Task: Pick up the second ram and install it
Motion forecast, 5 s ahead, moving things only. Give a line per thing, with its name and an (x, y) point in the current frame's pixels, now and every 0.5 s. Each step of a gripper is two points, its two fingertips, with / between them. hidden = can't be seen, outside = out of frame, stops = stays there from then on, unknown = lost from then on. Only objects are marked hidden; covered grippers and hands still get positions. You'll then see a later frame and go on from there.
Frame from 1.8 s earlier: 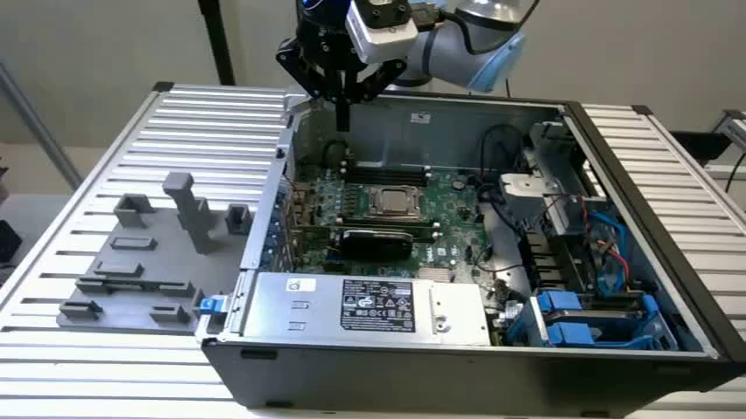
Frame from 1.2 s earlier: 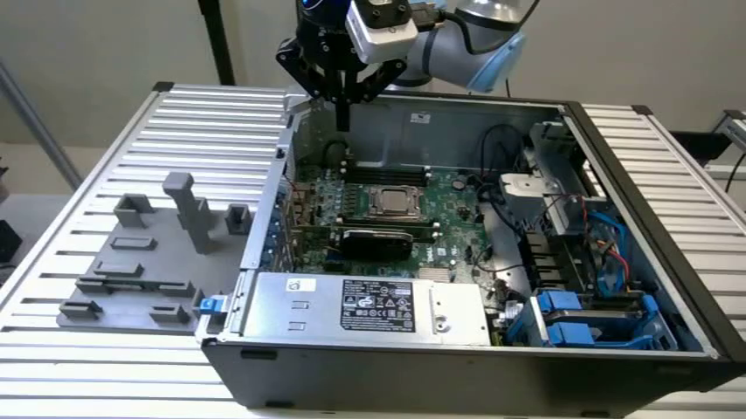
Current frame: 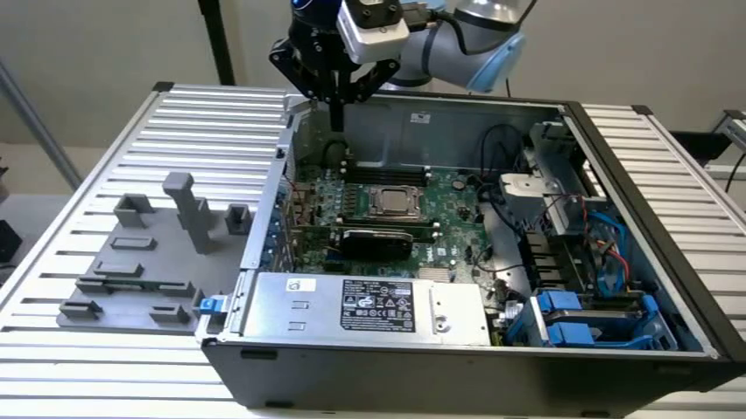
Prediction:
gripper: (338, 128)/(337, 128) (329, 129)/(329, 129) (319, 129)/(319, 129) (309, 130)/(308, 130) (298, 131)/(298, 131) (288, 133)/(288, 133) (277, 135)/(276, 135) (266, 137)/(265, 137) (256, 140)/(255, 140) (245, 143)/(245, 143) (235, 146)/(234, 146)

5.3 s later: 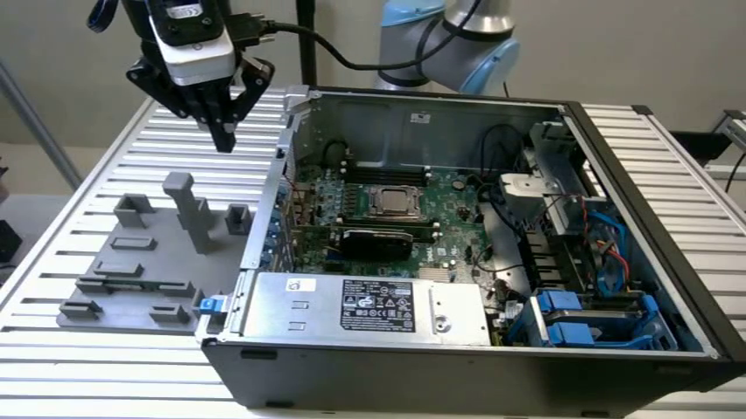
gripper: (228, 148)/(228, 148) (216, 150)/(215, 150) (202, 152)/(202, 152) (189, 155)/(189, 155) (176, 158)/(176, 158) (163, 161)/(162, 161) (149, 165)/(148, 165) (133, 168)/(133, 168) (118, 172)/(117, 172) (102, 175)/(102, 175) (91, 178)/(90, 178)

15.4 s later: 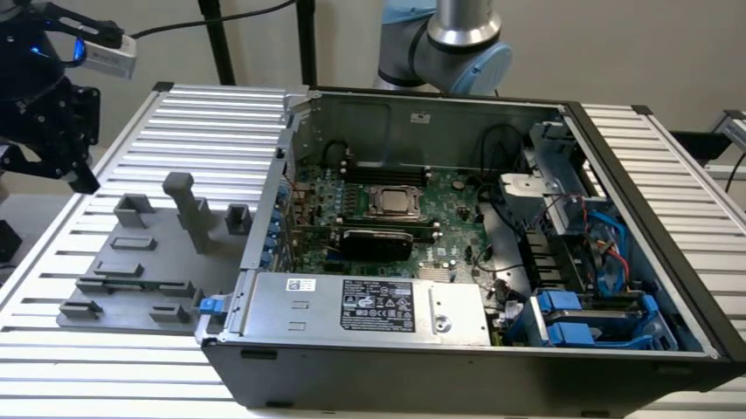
gripper: (89, 190)/(89, 190) (92, 194)/(92, 194) (97, 200)/(97, 200) (101, 206)/(101, 206) (109, 206)/(100, 219) (114, 207)/(100, 228) (117, 212)/(104, 233) (120, 218)/(107, 238) (124, 223)/(111, 244) (127, 228)/(115, 249) (131, 233)/(119, 254)

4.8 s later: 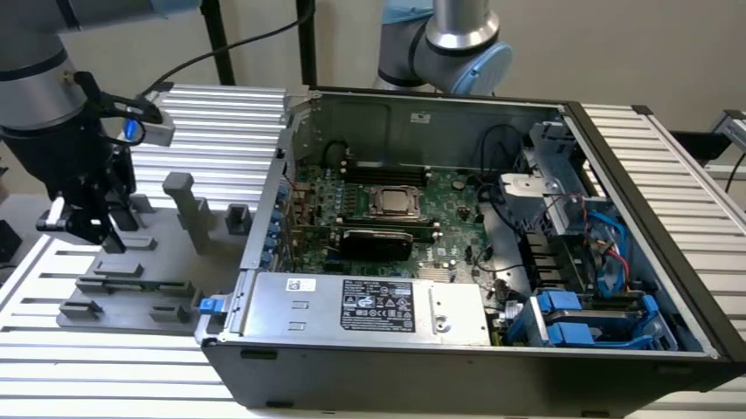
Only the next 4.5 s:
gripper: (129, 231)/(117, 252) (133, 237)/(121, 257) (134, 245)/(123, 265) (136, 253)/(124, 274) (137, 259)/(126, 280) (139, 266)/(128, 288) (141, 272)/(130, 293) (142, 274)/(131, 296) stops

